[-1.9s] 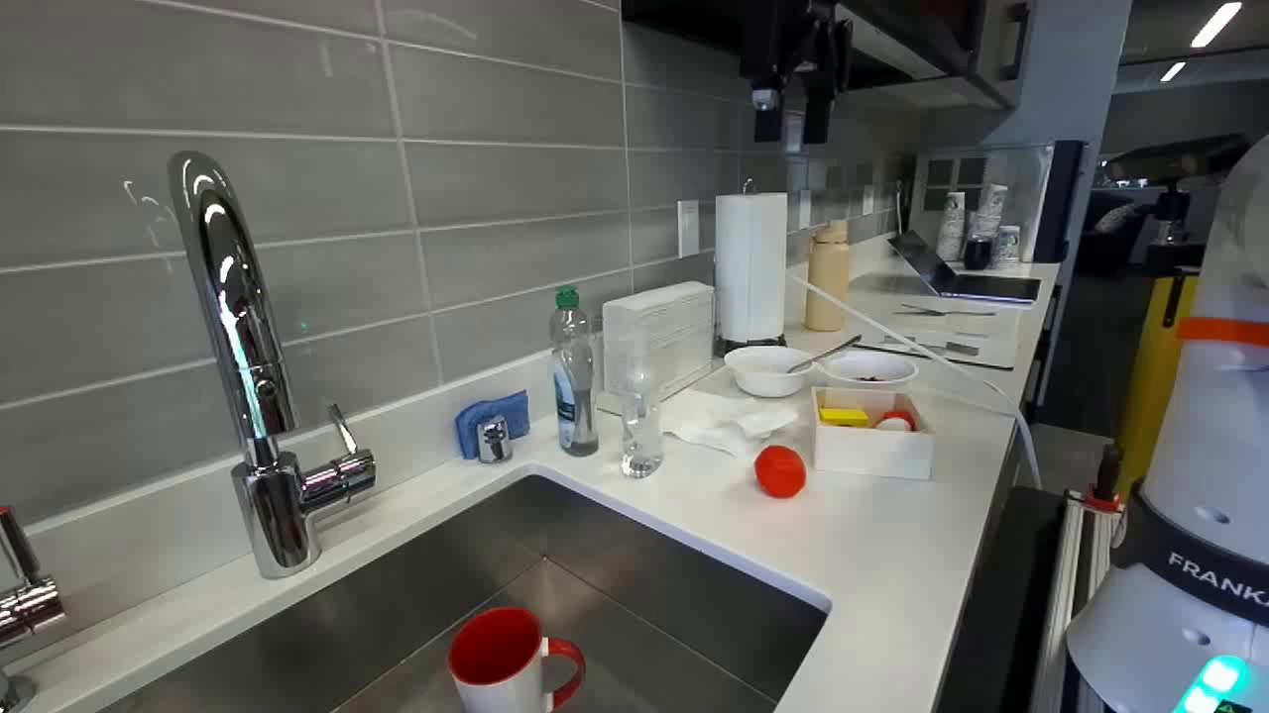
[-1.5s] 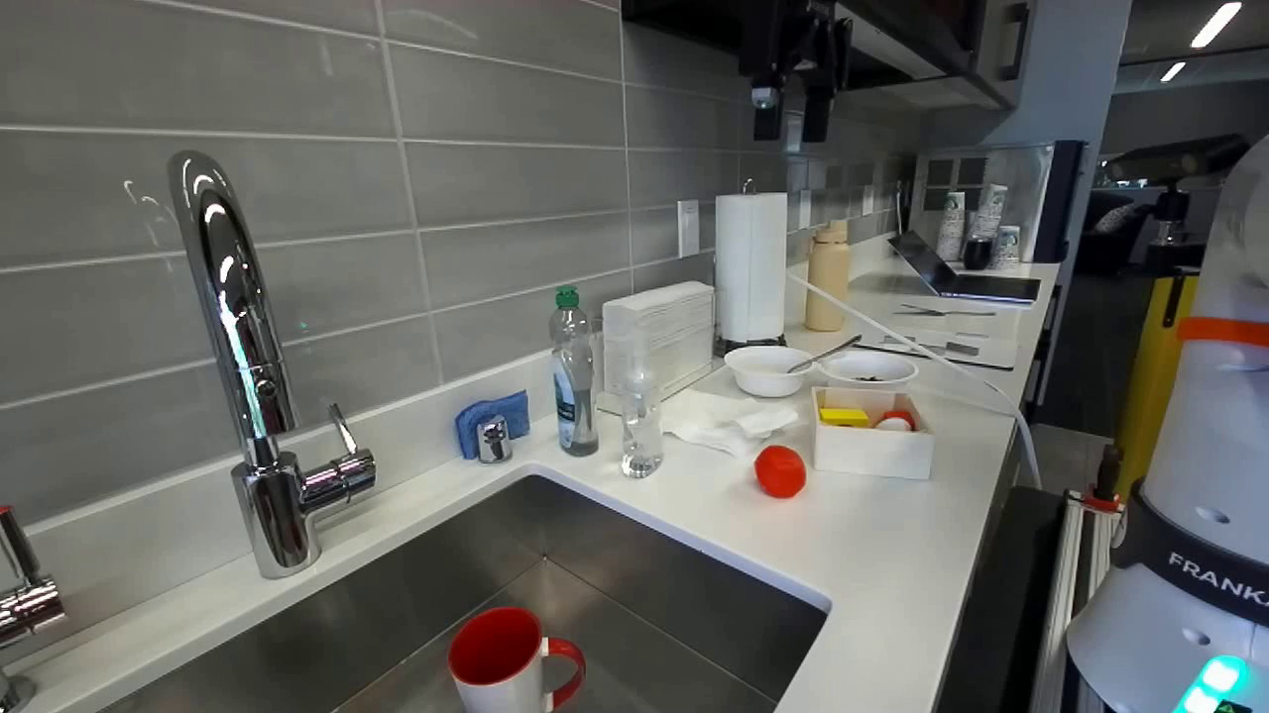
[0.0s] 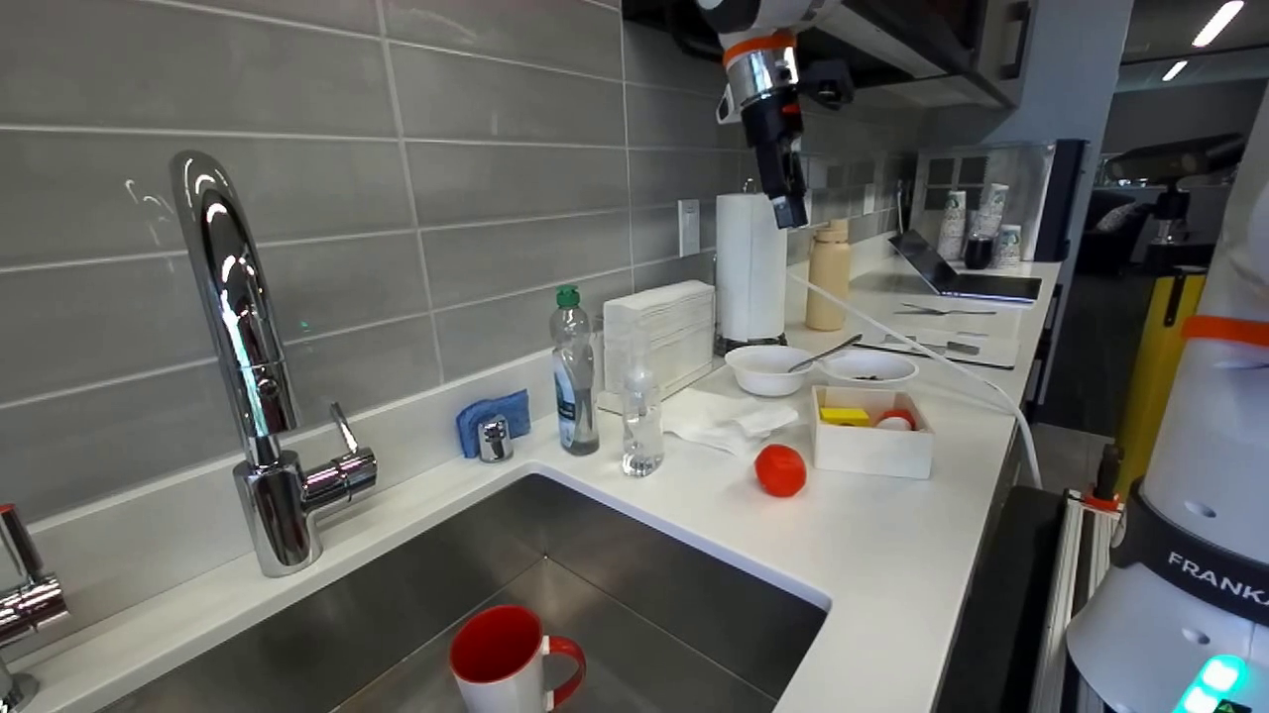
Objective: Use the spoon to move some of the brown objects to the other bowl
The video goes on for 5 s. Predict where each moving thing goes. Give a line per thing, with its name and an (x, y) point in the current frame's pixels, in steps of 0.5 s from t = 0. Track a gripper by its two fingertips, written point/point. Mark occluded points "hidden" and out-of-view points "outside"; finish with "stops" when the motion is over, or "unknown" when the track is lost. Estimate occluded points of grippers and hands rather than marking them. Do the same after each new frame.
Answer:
gripper: (802, 227)/(791, 229) (832, 265)/(822, 261) (857, 290)/(844, 281) (851, 328)/(834, 314) (855, 314)/(834, 299) (849, 322)/(826, 308) (851, 329)/(824, 320) (862, 350)/(834, 341) (868, 358)/(845, 351) (858, 351)/(852, 350) (846, 345)/(845, 344)

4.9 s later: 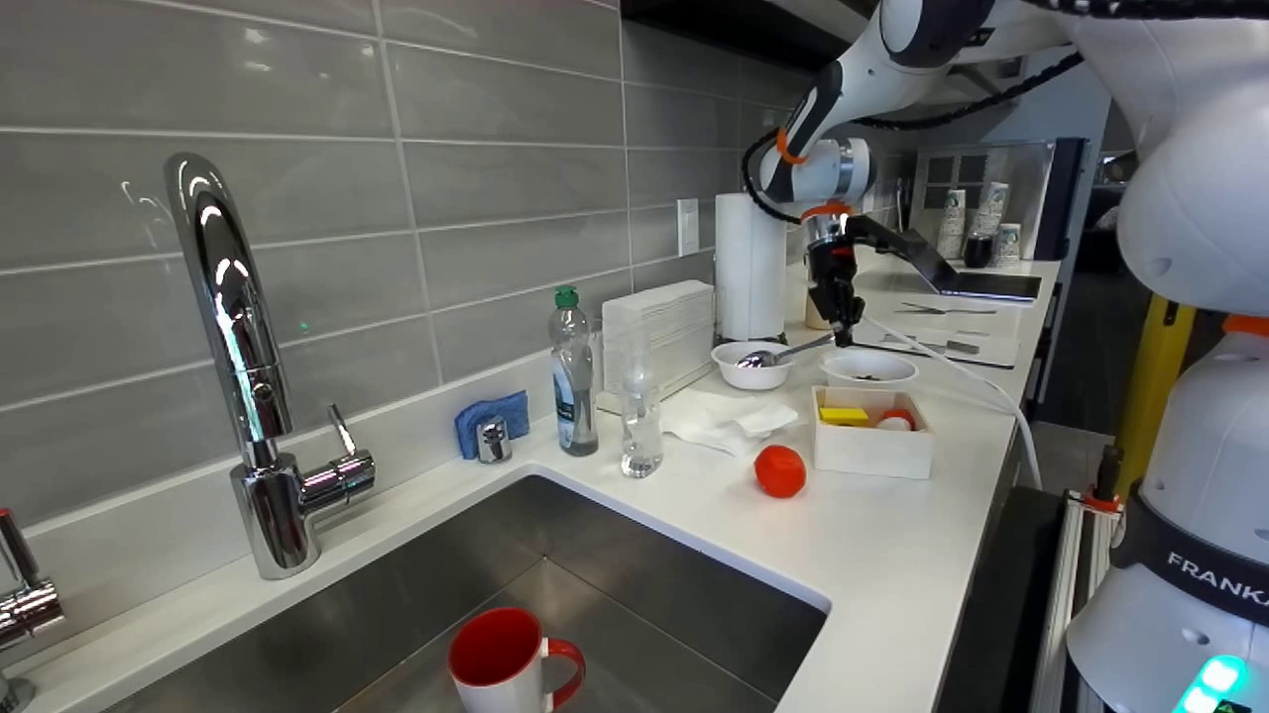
metal spoon: (785, 351) (777, 333) (768, 318) (763, 325) (764, 336) (766, 343) (768, 348) (769, 353) (768, 356) (772, 361) (784, 367)
gripper: (848, 347)/(846, 346) (842, 330)/(841, 330) (836, 305)/(835, 305) (827, 308)/(826, 308) (829, 320)/(828, 321) (831, 333)/(830, 333) (834, 343)/(833, 343) (834, 349)/(833, 349) (835, 350)/(834, 351) (836, 351)/(835, 351) (856, 348)/(856, 348)

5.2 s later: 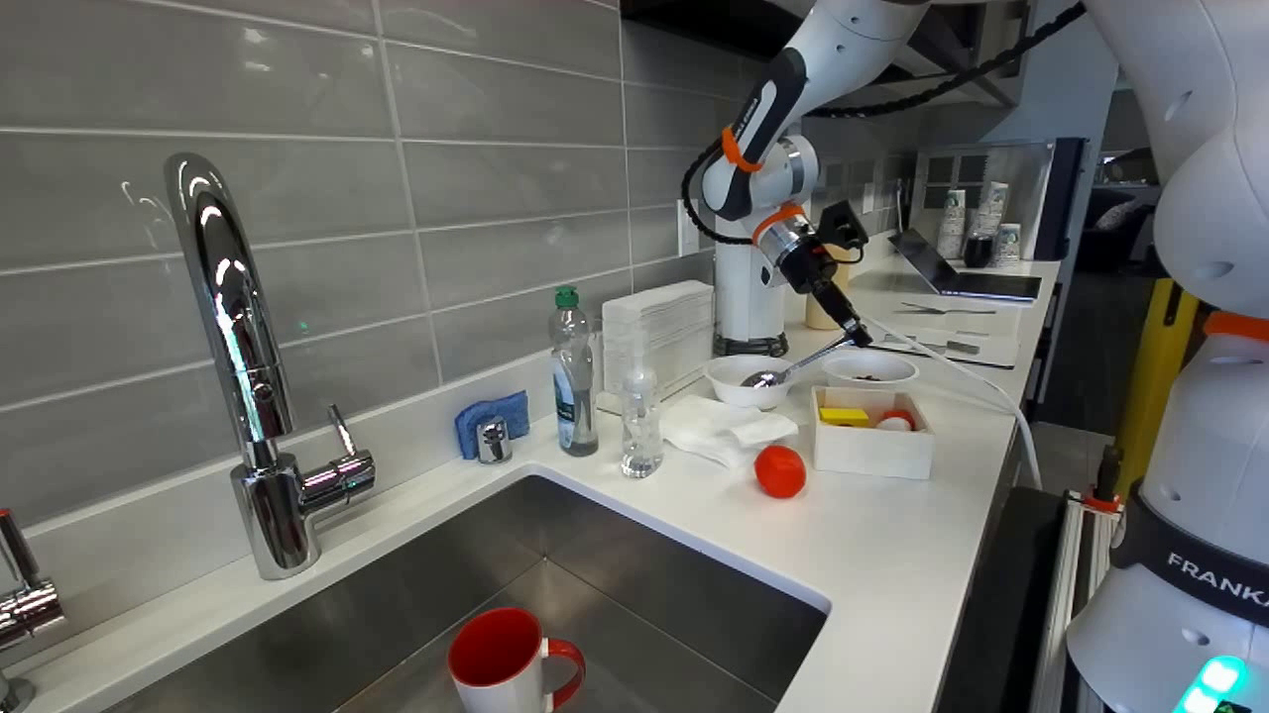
metal spoon: (791, 368) (807, 368) (803, 366) (796, 349) (814, 326) (832, 321) (849, 327) (869, 327) (884, 327) (892, 324) (896, 320)
gripper: (868, 344)/(868, 343) (890, 329)/(889, 328) (887, 328)/(886, 327) (880, 317)/(878, 316) (895, 297)/(894, 295) (917, 292)/(915, 290) (936, 294)/(934, 292) (955, 294)/(954, 293) (971, 293)/(969, 292) (971, 288)/(969, 287) (970, 282)/(968, 281)

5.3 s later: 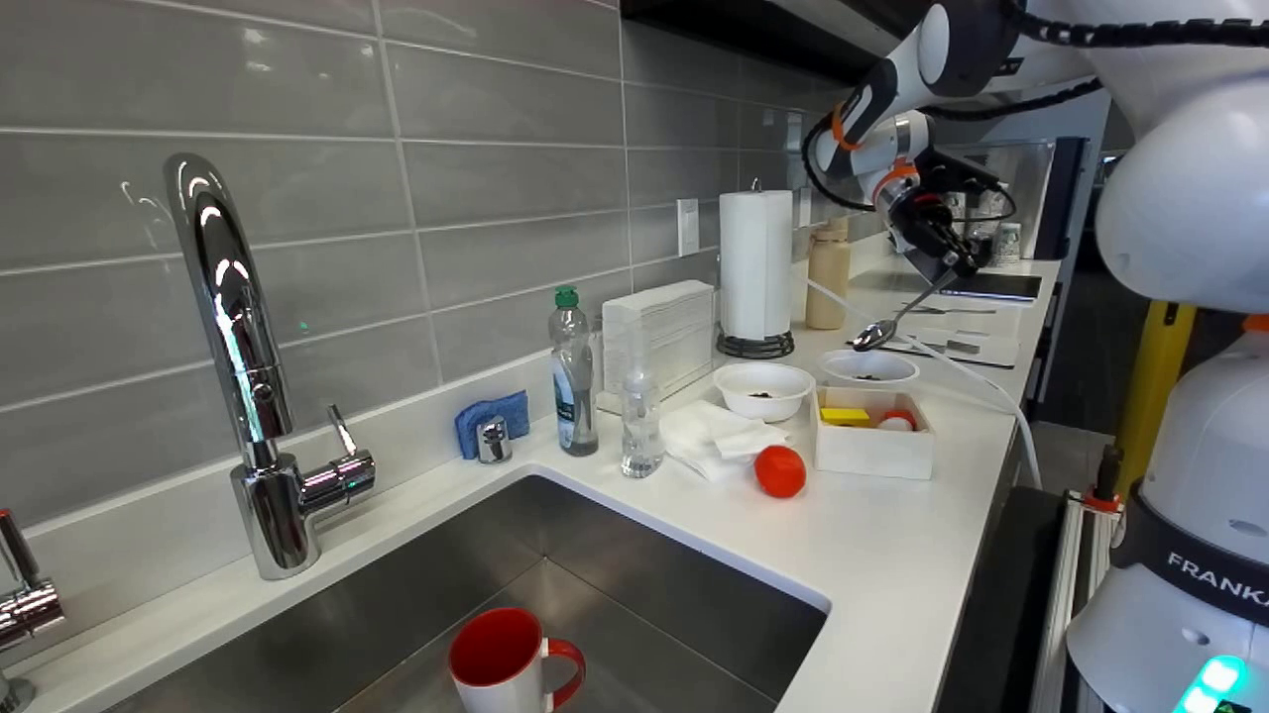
metal spoon: (898, 317) (892, 304) (851, 301) (816, 306) (816, 314) (809, 328) (807, 349) (807, 372) (806, 379) stops
gripper: (973, 274)/(971, 273) (974, 262)/(972, 261) (942, 257)/(941, 256) (895, 265)/(894, 263) (897, 268)/(896, 267) (886, 288)/(885, 287) (878, 313)/(877, 313) (884, 346)/(883, 346) (886, 351)/(885, 350) (883, 353)/(873, 348) (881, 348)/(859, 336)

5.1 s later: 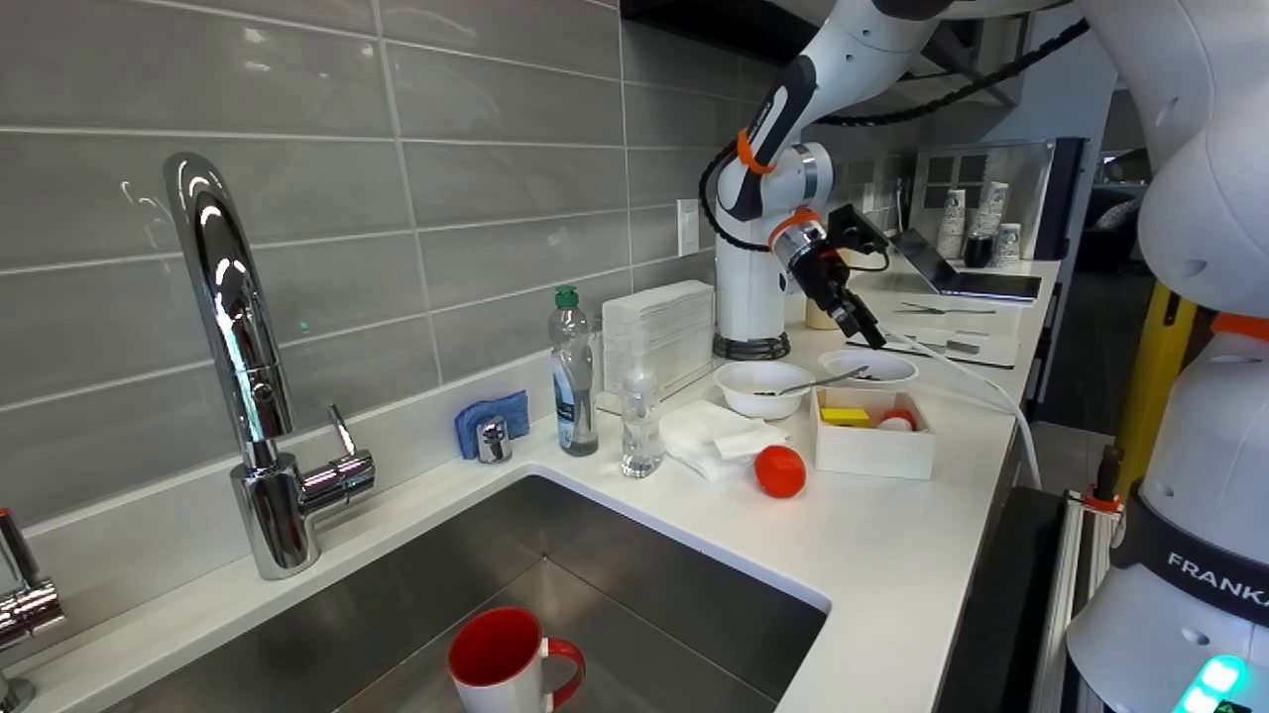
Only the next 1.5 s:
gripper: (881, 346)/(858, 334) (887, 323)/(860, 315) (870, 330)/(844, 328) (850, 329)/(822, 334)

